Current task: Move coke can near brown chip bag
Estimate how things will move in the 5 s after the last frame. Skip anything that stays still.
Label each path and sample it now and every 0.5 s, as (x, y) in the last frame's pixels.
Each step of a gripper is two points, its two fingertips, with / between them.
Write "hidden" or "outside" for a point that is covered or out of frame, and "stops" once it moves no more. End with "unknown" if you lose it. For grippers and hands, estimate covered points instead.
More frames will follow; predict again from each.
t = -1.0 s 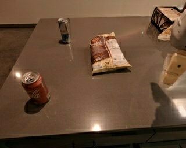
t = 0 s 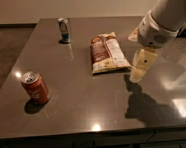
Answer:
red coke can: (36, 88) (36, 88) (36, 88) (36, 88) (36, 88) (36, 88) (36, 88) (39, 83) (47, 73) (63, 62) (76, 56)
robot gripper: (134, 81)/(129, 39) (107, 84)/(103, 43) (83, 90)/(78, 51) (64, 96)/(60, 56) (45, 102)/(43, 60) (34, 105)/(32, 64) (26, 105)/(25, 69) (30, 93)/(29, 69) (38, 81)/(37, 60) (55, 68)/(55, 48) (68, 61)/(69, 42)

